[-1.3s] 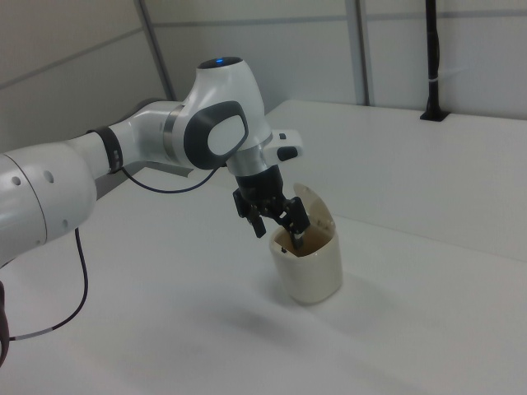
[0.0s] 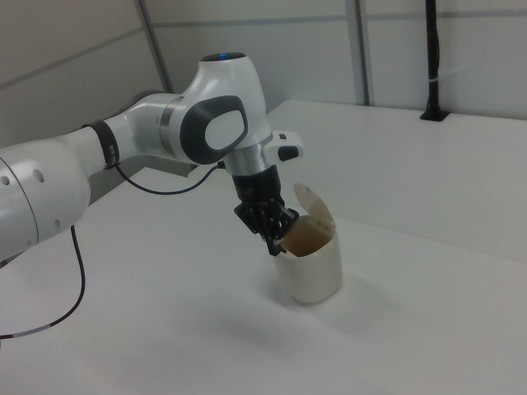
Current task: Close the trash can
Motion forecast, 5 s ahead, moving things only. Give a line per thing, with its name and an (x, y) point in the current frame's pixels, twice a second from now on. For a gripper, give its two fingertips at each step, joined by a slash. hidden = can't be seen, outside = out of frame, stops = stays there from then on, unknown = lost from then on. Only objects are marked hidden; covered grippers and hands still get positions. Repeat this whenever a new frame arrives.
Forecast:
cream trash can lid: (315, 208) (315, 208) (315, 208) (312, 214) (305, 228) (302, 235) stops
gripper: (278, 253)/(278, 253) (284, 225)/(284, 225) (310, 161)/(310, 161) (313, 175)/(313, 175) (294, 211)/(294, 211) (287, 245)/(286, 244) (290, 244)/(287, 244) (290, 232)/(276, 228) (297, 240)/(267, 233) (295, 246)/(258, 237) (296, 246)/(259, 237)

